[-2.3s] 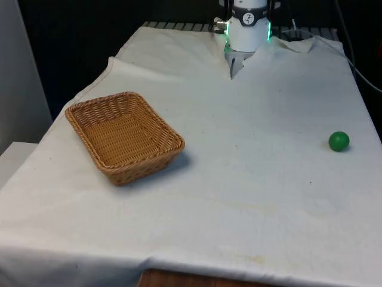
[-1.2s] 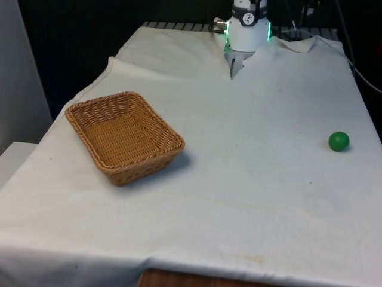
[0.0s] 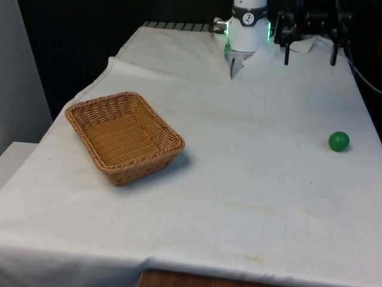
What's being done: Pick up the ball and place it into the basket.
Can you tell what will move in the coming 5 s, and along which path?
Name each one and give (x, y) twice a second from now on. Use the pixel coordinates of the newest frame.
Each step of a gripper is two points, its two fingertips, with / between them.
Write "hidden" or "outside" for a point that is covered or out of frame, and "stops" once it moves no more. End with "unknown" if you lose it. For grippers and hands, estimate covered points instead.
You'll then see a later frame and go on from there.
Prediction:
green ball: (339, 141) (339, 141) (339, 141) (339, 141) (339, 141) (340, 141) (344, 142) (346, 137) (337, 116) (325, 97) (310, 89)
black gripper: (286, 64)/(332, 65) (300, 84)/(347, 84) (313, 102)/(358, 102) (319, 120)/(365, 119) (323, 132)/(368, 131) (327, 143)/(369, 142) (333, 146)/(363, 145) (334, 142)/(358, 141) (325, 121)/(349, 120) (313, 103)/(337, 102) (297, 95)/(322, 95)

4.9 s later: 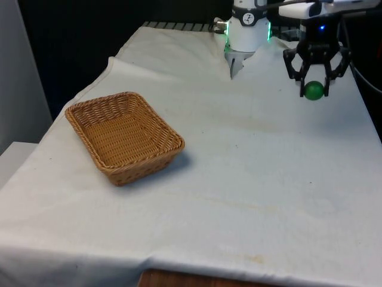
green ball: (314, 90) (292, 85) (270, 83) (245, 82) (224, 79) (206, 82) (186, 95) (163, 99) (146, 108) (133, 118) (131, 128)
black gripper: (301, 96)/(326, 96) (281, 91)/(304, 91) (257, 88)/(281, 90) (232, 87)/(257, 89) (211, 84)/(235, 86) (193, 86)/(217, 88) (174, 99)/(197, 102) (150, 102)/(174, 106) (134, 111)/(157, 115) (121, 120)/(143, 125) (118, 127)/(143, 134)

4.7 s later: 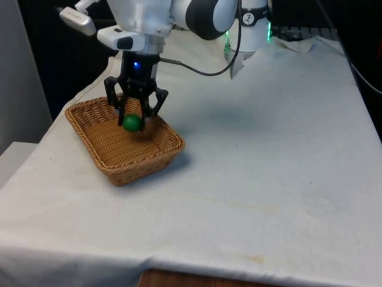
green ball: (132, 123) (130, 132) (125, 129) (121, 128) (124, 127) (133, 125) (137, 124) stops
black gripper: (119, 125)/(141, 130) (117, 128)/(143, 136) (113, 117)/(147, 126) (111, 105)/(152, 114) (123, 86)/(166, 94) (136, 70)/(181, 78) (153, 62)/(198, 69) (180, 67)/(224, 72) (196, 77)/(238, 81) (197, 79)/(239, 82) (199, 74)/(240, 78)

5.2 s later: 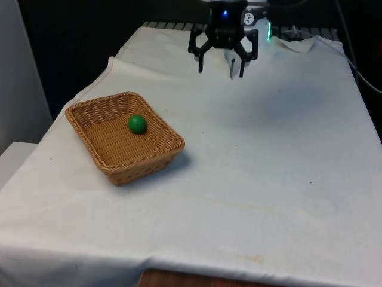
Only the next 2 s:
black gripper: (200, 72)/(241, 77) (213, 63)/(254, 67) (225, 57)/(267, 59) (230, 51)/(273, 53) (237, 47)/(281, 48)

